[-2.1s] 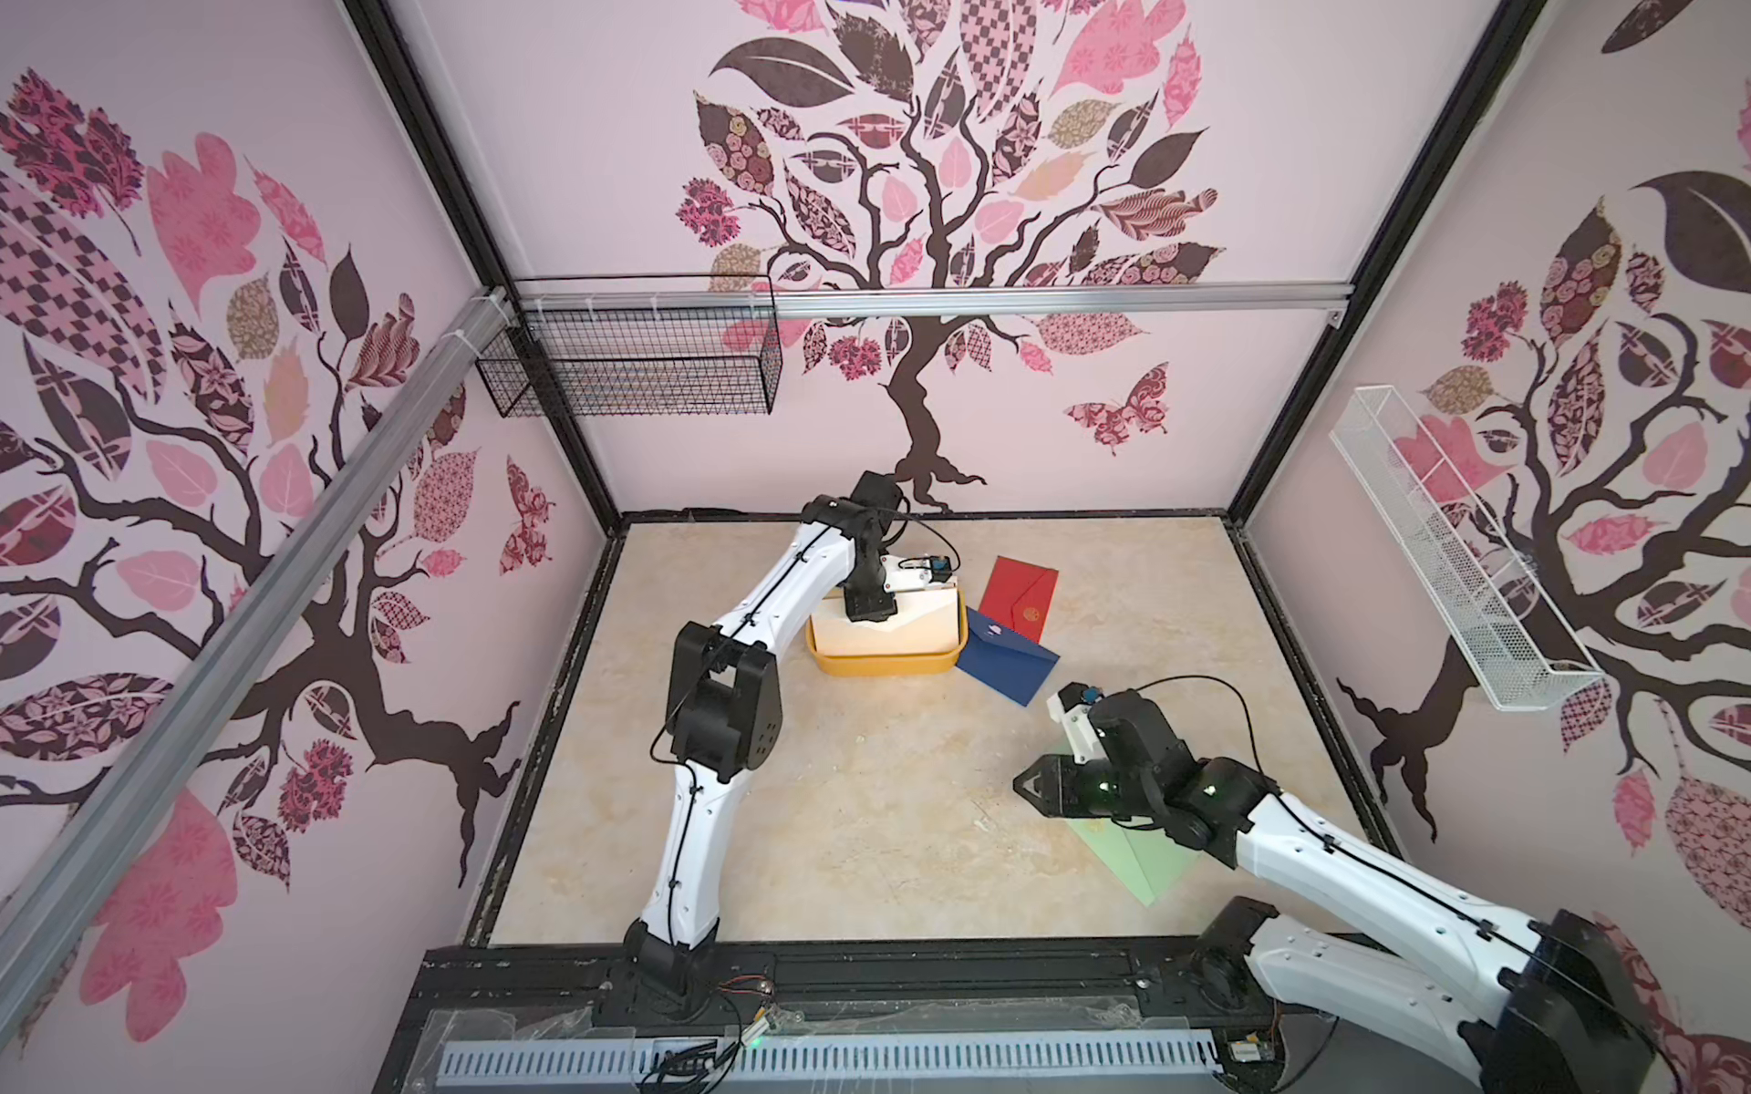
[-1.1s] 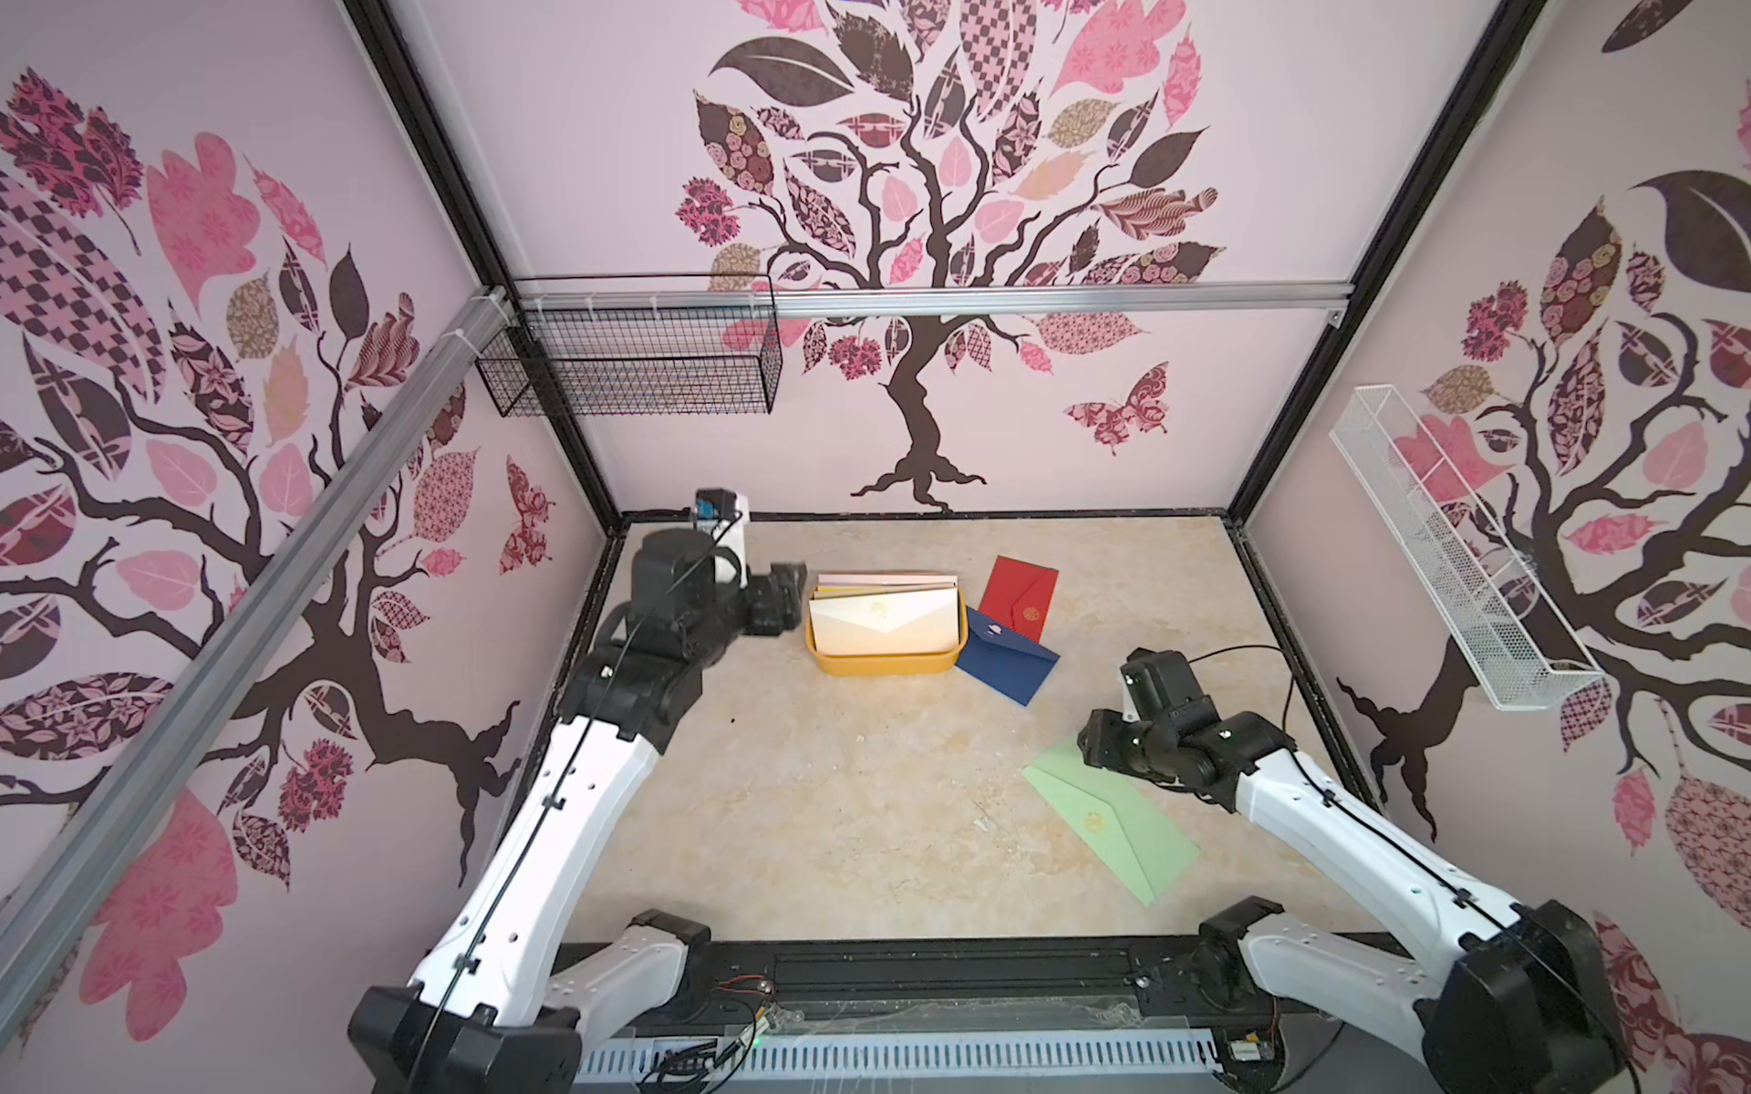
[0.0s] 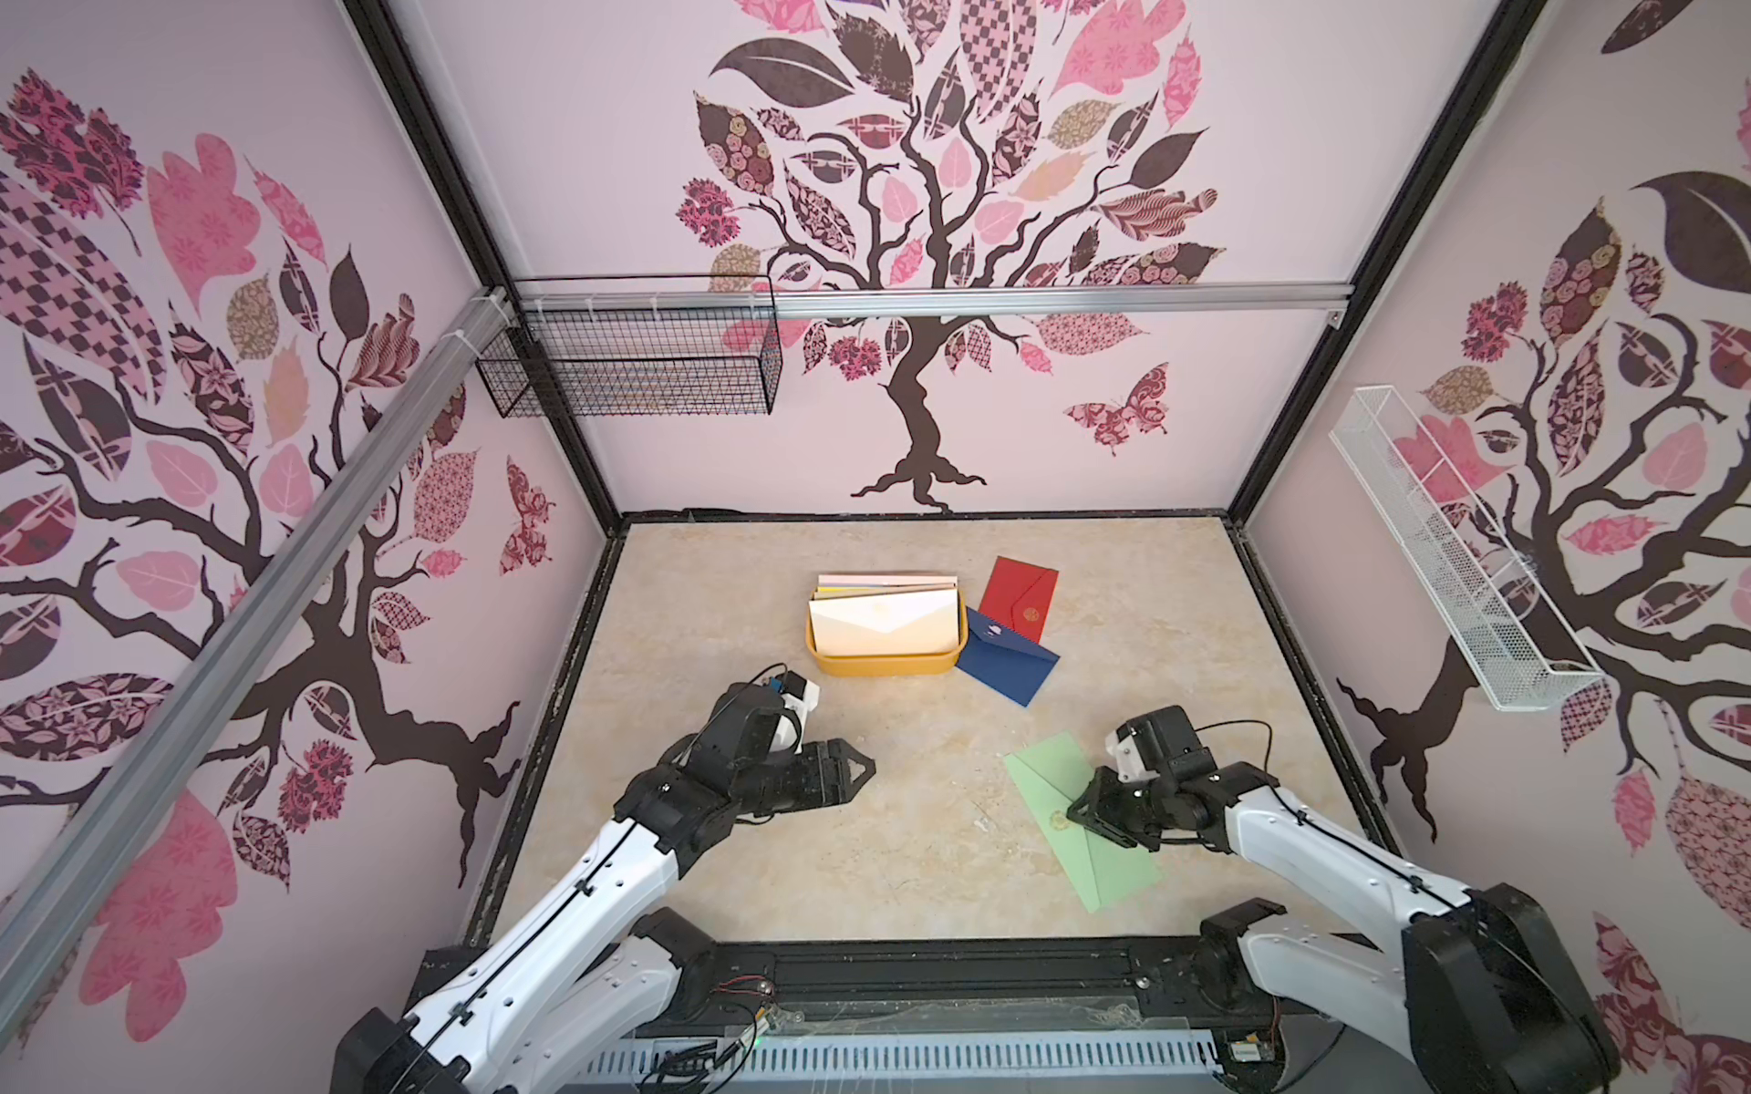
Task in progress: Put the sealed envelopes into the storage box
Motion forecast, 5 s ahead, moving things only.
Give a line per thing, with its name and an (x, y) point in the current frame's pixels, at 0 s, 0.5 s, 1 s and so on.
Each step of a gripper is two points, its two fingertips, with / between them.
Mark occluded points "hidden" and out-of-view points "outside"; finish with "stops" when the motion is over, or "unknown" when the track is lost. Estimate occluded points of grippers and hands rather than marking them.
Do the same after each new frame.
light green envelope: (1084, 820) (1051, 812) (1027, 789) (992, 761) (954, 748) (942, 744) (944, 739) (909, 678) (865, 602) stops
robot's left gripper: (834, 776)/(874, 769) (838, 787)/(876, 778) (846, 788)/(883, 774) (880, 765)/(906, 746) (908, 757)/(930, 740) (921, 756)/(934, 746) (922, 749)/(924, 748) (869, 665)/(870, 665) (851, 606)/(853, 607) (830, 592)/(831, 593) (862, 581)/(862, 583)
robot's right gripper: (1068, 814)/(1080, 821) (1041, 805)/(1043, 806) (1026, 791)/(1027, 792) (1005, 731)/(1005, 732) (961, 736)/(962, 736) (946, 736)/(946, 736) (948, 737)/(949, 738) (996, 743)/(1016, 743) (1010, 765)/(1030, 764) (1013, 779)/(1034, 777) (1009, 794)/(1029, 792)

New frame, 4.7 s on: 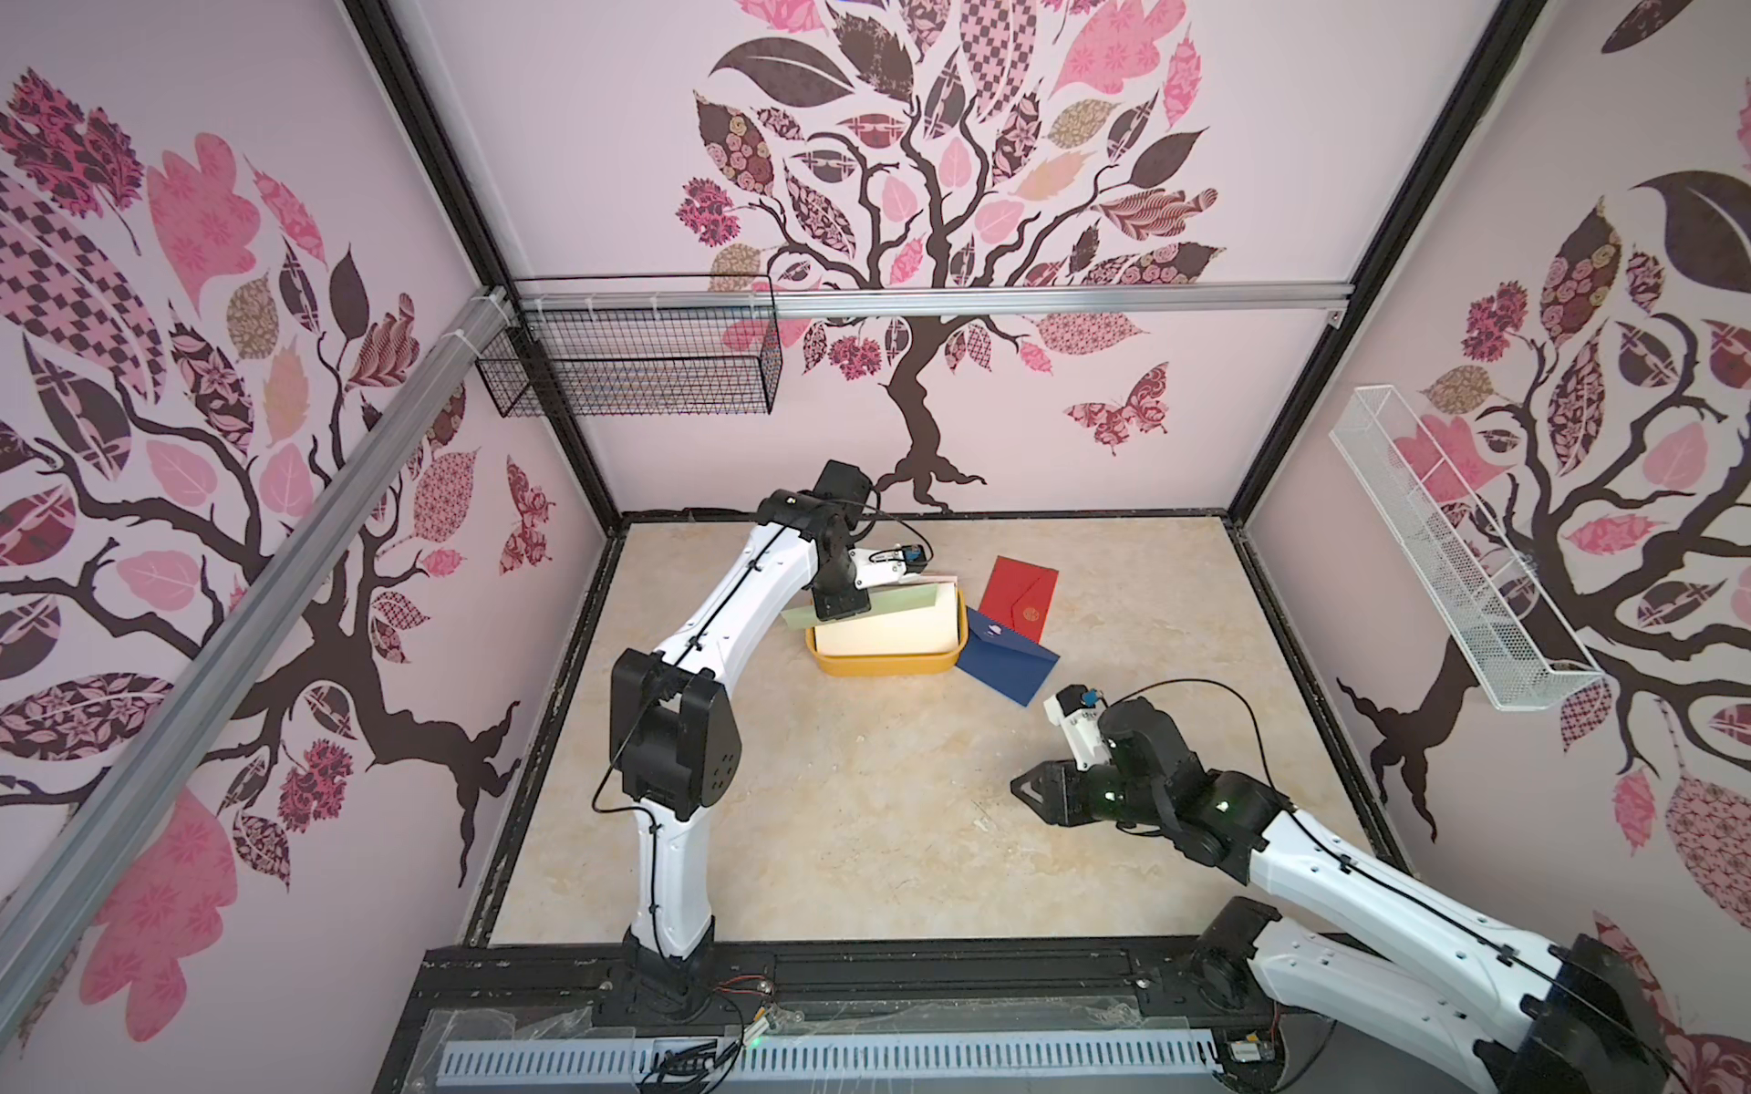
robot's left gripper: (846, 597)/(846, 598) (869, 592)/(869, 594) (866, 609)/(866, 611) (858, 605)/(858, 607) (863, 595)/(864, 612) (854, 520)/(869, 568) (709, 512)/(792, 523) (748, 705)/(809, 695) (746, 727)/(807, 717) stops
robot's right gripper: (1012, 787)/(1032, 784) (1008, 795)/(1028, 793) (1005, 790)/(1025, 787) (1005, 793)/(1025, 790) (1004, 793)/(1025, 791) (1009, 784)/(1030, 783) (1007, 663)/(1038, 662) (991, 638)/(1012, 661) (984, 639)/(995, 664) stops

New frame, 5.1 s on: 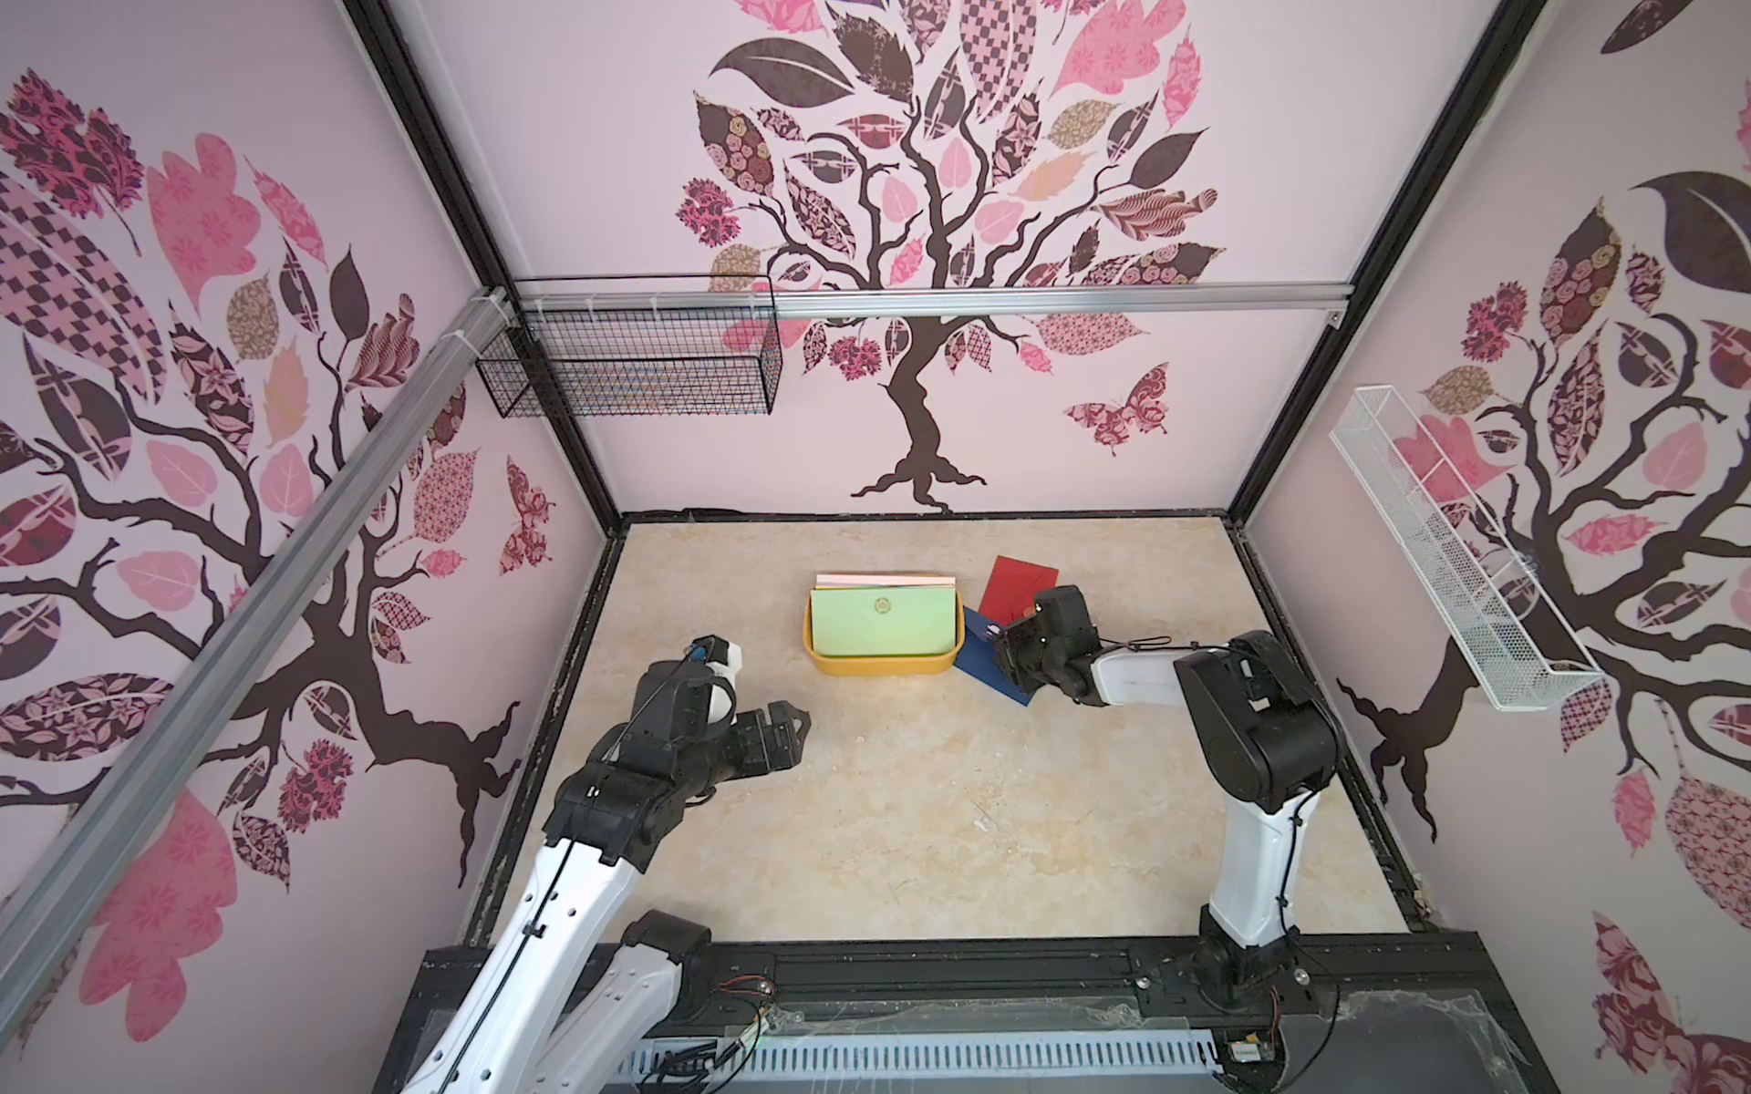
dark blue envelope: (1004, 656) (1004, 654) (1010, 663) (1015, 671) (1015, 673) (1015, 673) (1015, 671) (1015, 668) (1030, 652) (1050, 637) (1070, 640)
robot's left gripper: (746, 730)/(808, 720) (747, 732)/(809, 721) (747, 732)/(809, 721) (749, 732)/(811, 723) (754, 734)/(816, 726) (756, 735)/(818, 727) (755, 735)/(817, 727) (756, 735)/(818, 727) (756, 735)/(818, 728) (757, 736)/(819, 728) (802, 695)/(857, 697)
robot's right gripper: (992, 636)/(997, 654) (993, 634)/(995, 641) (998, 640)/(998, 642) (1028, 642)/(1029, 643) (1048, 653)/(1055, 664) (1021, 663)/(1030, 681) (1016, 649)/(1021, 665) (1020, 654)/(1021, 655) (1037, 628)/(1038, 629) (1067, 618)/(1068, 619) (1073, 630)/(1074, 631)

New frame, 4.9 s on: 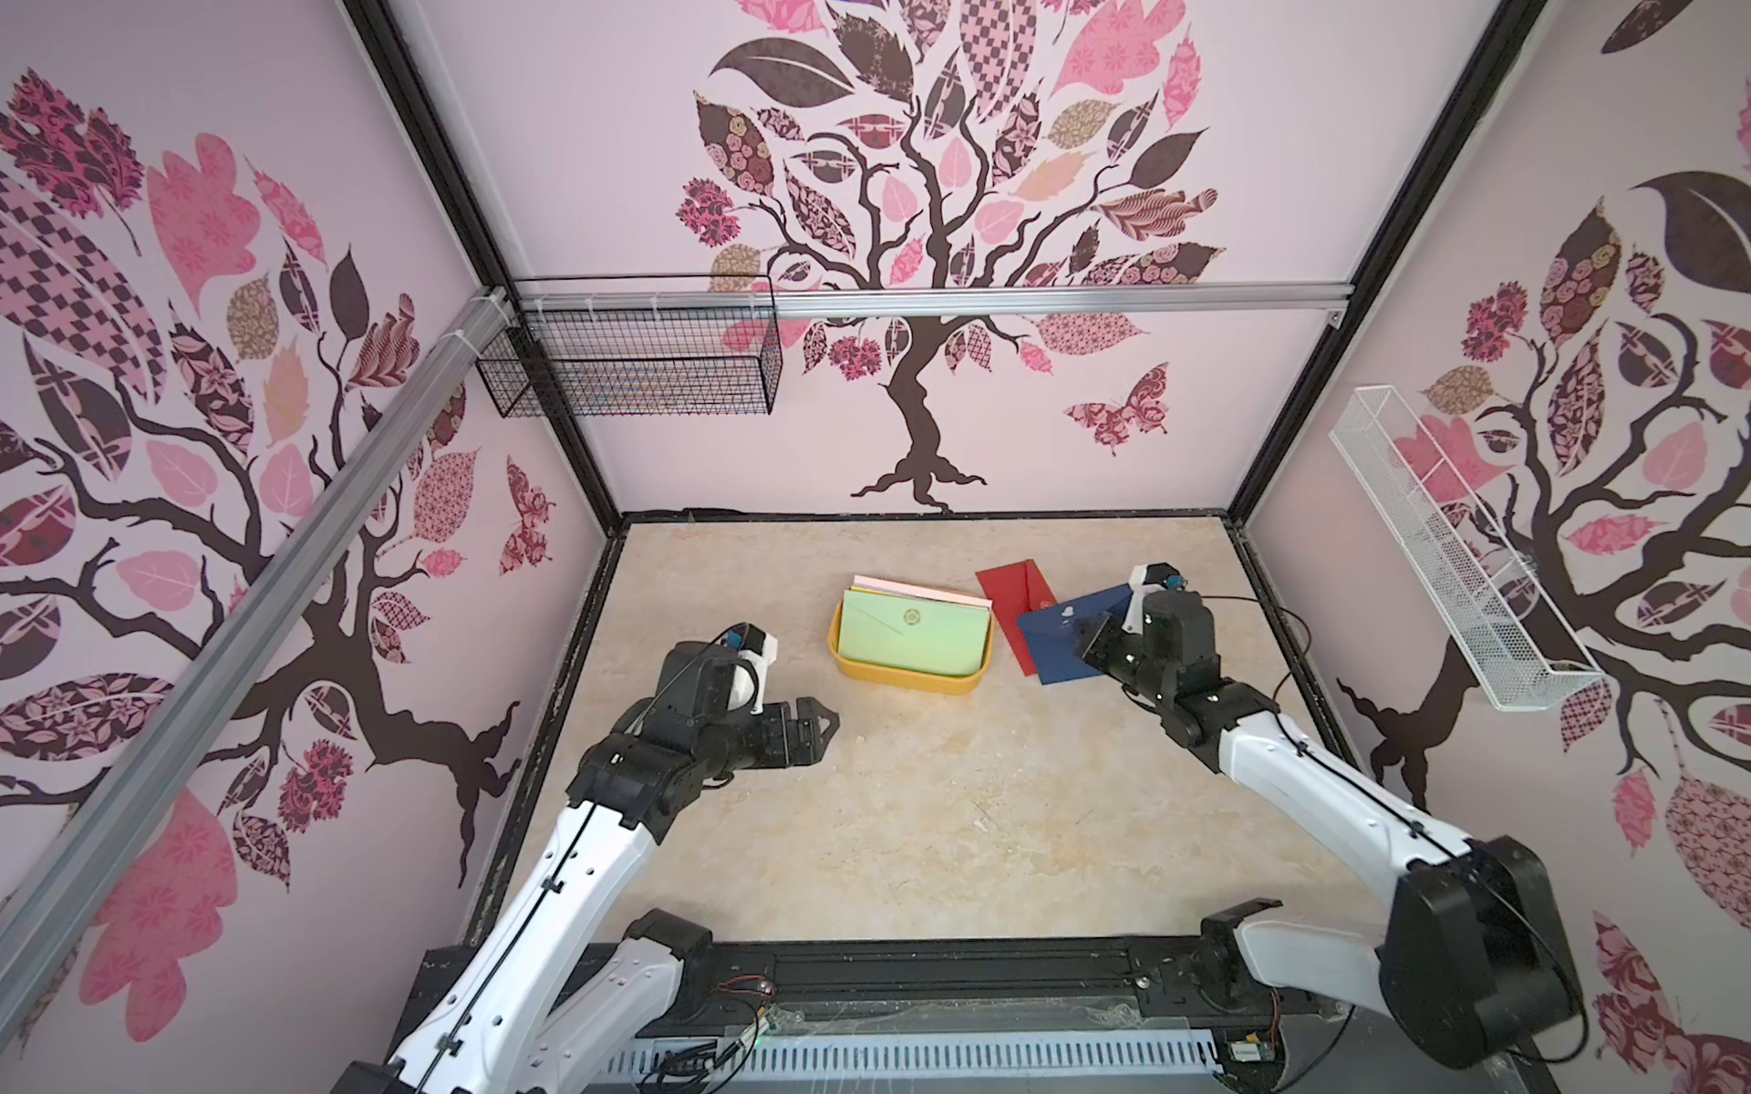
dark blue envelope: (1081, 635) (1029, 662) (982, 685) (975, 692) (961, 676) (931, 642) (917, 625) (911, 630) stops
robot's left gripper: (778, 723)/(838, 721) (882, 612)/(917, 650) (941, 656)/(950, 695) (961, 677)/(965, 694) (956, 677)/(957, 679) (912, 623)/(913, 624) (905, 604)/(905, 606) (898, 617)/(898, 619) (909, 622)/(909, 624) (911, 605)/(910, 628) (913, 531)/(918, 562)
robot's right gripper: (1077, 623)/(1078, 623) (1036, 666)/(1037, 666) (1002, 695)/(1002, 694) (995, 704)/(995, 703) (993, 706)/(1005, 687) (1021, 735)/(1041, 724) (1017, 740)/(1038, 732) stops

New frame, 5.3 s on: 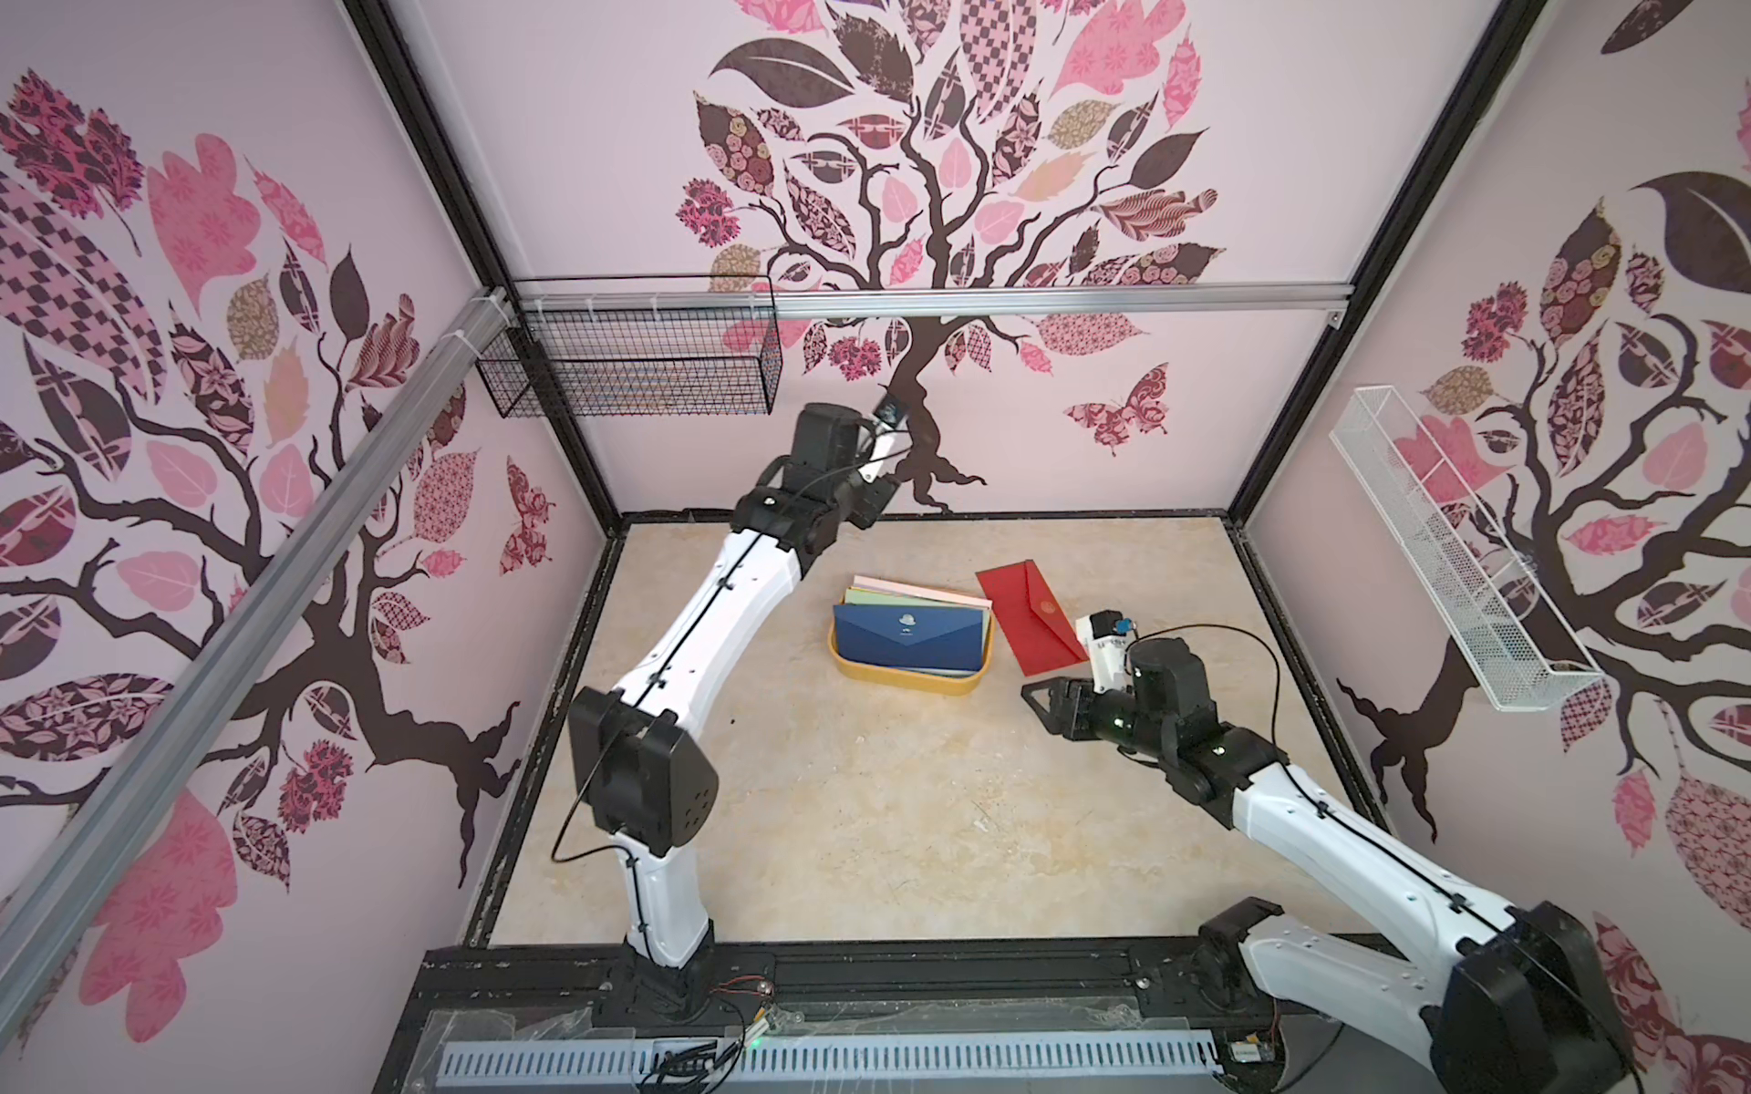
red envelope: (1032, 615) (1032, 615) (1032, 615) (1035, 615) (1042, 615) (1048, 615) (1059, 635) stops
robot's left gripper: (839, 448)/(879, 475) (763, 611)/(811, 615) (764, 692)/(809, 694) (761, 714)/(806, 715) (762, 717)/(806, 718) stops
robot's right gripper: (1024, 689)/(1051, 689) (1039, 596)/(1074, 600) (1014, 598)/(1046, 593) (1020, 609)/(1047, 601) (1040, 604)/(1052, 600) (1048, 602)/(1049, 602) (1082, 613)/(1083, 613) (1070, 619)/(1095, 612) (1051, 617)/(1075, 608) (1061, 619)/(1080, 610) (1075, 614)/(1076, 614)

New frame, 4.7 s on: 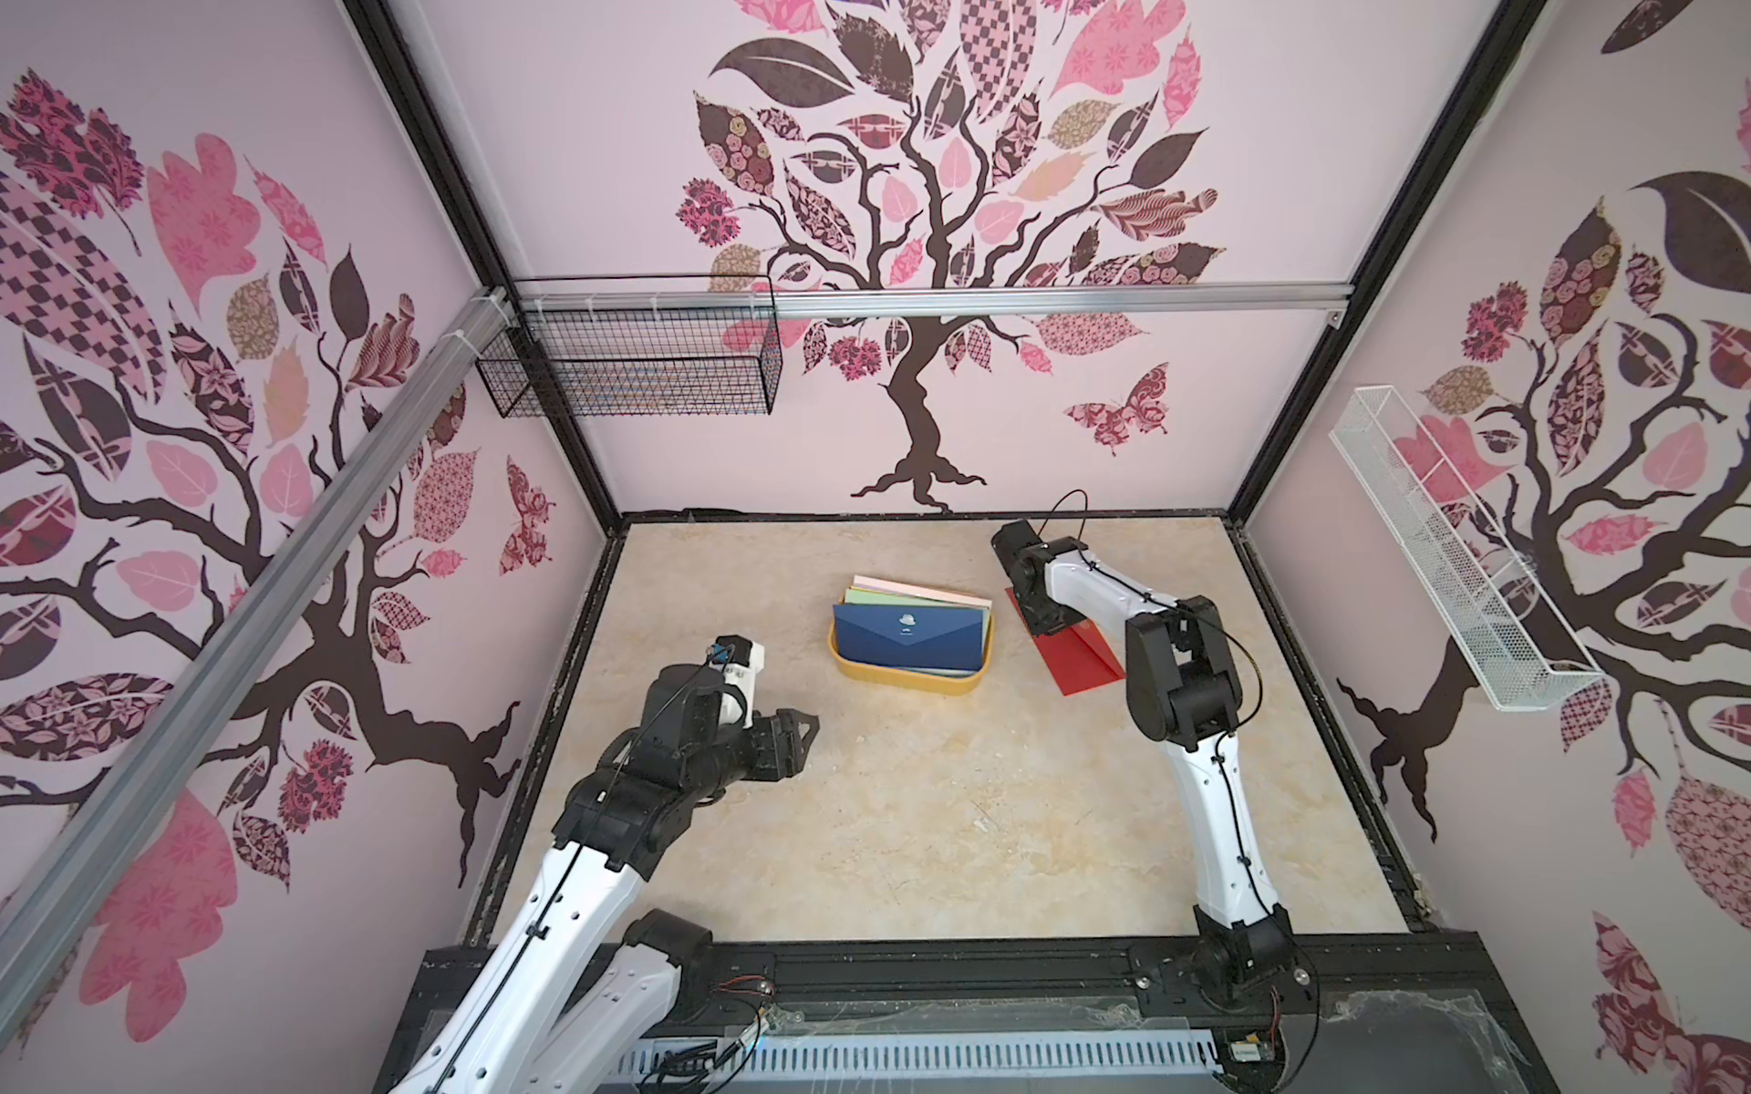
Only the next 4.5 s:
red envelope: (1064, 635) (1073, 639) (1100, 670) (1023, 686) (980, 747) (961, 751) (958, 752) (958, 754) (962, 764) (963, 748)
robot's left gripper: (773, 723)/(817, 724) (773, 723)/(817, 723) (776, 701)/(822, 701) (771, 589)/(826, 588) (861, 600)/(900, 596) (895, 689)/(929, 687) (922, 713)/(950, 707) (932, 728)/(957, 723) (943, 735)/(956, 732) (950, 720)/(952, 719)
robot's right gripper: (1066, 618)/(1078, 612) (1076, 621)/(1077, 620) (1120, 636)/(1121, 636) (1061, 663)/(1062, 662) (995, 724)/(995, 723) (971, 746)/(972, 745) (968, 747)/(968, 746) (968, 750)/(968, 750) (968, 752)/(968, 751) (971, 766)/(972, 741)

